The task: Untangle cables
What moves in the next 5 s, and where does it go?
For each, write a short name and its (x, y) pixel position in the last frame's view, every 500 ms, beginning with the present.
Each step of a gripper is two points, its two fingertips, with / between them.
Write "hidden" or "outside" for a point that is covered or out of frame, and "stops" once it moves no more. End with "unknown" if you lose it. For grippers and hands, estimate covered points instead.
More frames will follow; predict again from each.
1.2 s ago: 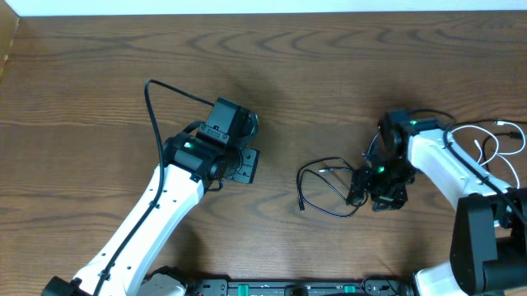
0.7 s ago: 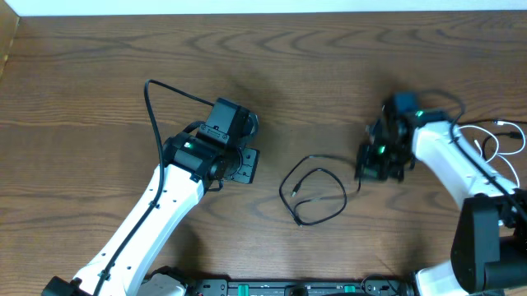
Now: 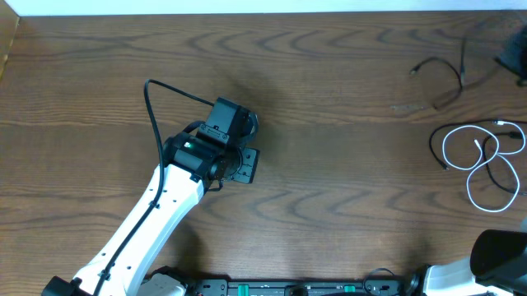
thin black cable: (453, 76) (480, 127) (473, 128) stops
robot's left gripper: (233, 159)/(254, 165) (233, 159)/(254, 165) (230, 150)/(260, 158) (176, 145)/(208, 134) (162, 202)/(196, 190) (141, 193)/(188, 189) stops
robot's right gripper: (515, 55)/(515, 55) outside (505, 88)/outside (394, 107)/(436, 111) (383, 170)/(424, 177) (406, 172)/(454, 177) (407, 175)/(456, 180) (412, 163)/(463, 167) (404, 155)/(456, 152) (399, 157)/(448, 152) (397, 157)/(447, 153)

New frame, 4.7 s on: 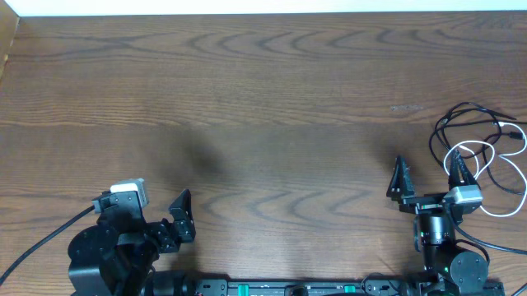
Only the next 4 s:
robot's left gripper: (140, 195)/(188, 192) (140, 195)/(188, 192) (140, 195)/(188, 192) (140, 195)/(188, 192) (145, 195)/(193, 196) (151, 162)/(195, 163) (146, 162)/(190, 160) (151, 169)/(192, 166) (151, 169)/(192, 166)
robot's right gripper: (400, 157)/(450, 152) (386, 167)/(431, 163) stops

